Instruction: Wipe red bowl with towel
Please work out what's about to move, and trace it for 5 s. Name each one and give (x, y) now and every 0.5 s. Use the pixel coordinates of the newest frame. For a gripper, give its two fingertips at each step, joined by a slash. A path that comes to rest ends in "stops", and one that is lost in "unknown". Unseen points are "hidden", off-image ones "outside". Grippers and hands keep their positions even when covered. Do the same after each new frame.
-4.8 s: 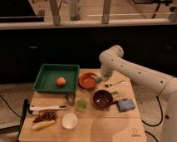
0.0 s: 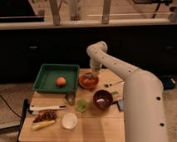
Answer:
small blue-gray towel: (89, 76) (90, 76) (91, 77) (90, 77) (91, 79) (91, 81) (92, 83) (90, 84) (87, 85) (85, 86) (90, 85)
robot's right gripper: (94, 77)/(94, 76) (94, 77)/(94, 76) (95, 77)/(94, 76) (94, 77)/(94, 77) (91, 77)/(90, 76) (89, 80)/(88, 80) (94, 83)/(93, 82) (95, 79)/(95, 78) (90, 77)/(89, 76) (88, 82)/(87, 82) (94, 84)/(93, 83)

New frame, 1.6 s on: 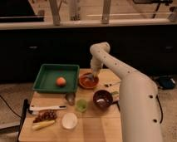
small blue-gray towel: (90, 77) (91, 79) (91, 81) (92, 83) (89, 84) (87, 85) (84, 86) (91, 84) (91, 79) (85, 81) (86, 84)
robot's right gripper: (94, 77)/(93, 76) (90, 77)/(89, 77) (89, 81)/(88, 80) (95, 82)/(95, 82) (94, 78)/(94, 77) (89, 78)/(88, 77) (88, 83)/(88, 83) (95, 83)/(94, 83) (95, 78)/(94, 78) (89, 79)/(88, 78) (88, 83)/(88, 82)

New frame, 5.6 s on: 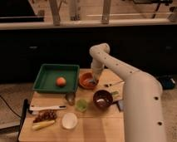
small blue-gray towel: (93, 81) (90, 83) (86, 84) (94, 83) (92, 78) (89, 76) stops
robot's right gripper: (95, 81)/(95, 80) (92, 77)/(91, 77) (87, 81)/(86, 81) (96, 82)/(95, 81) (96, 78)/(95, 77) (93, 76)/(92, 76) stops

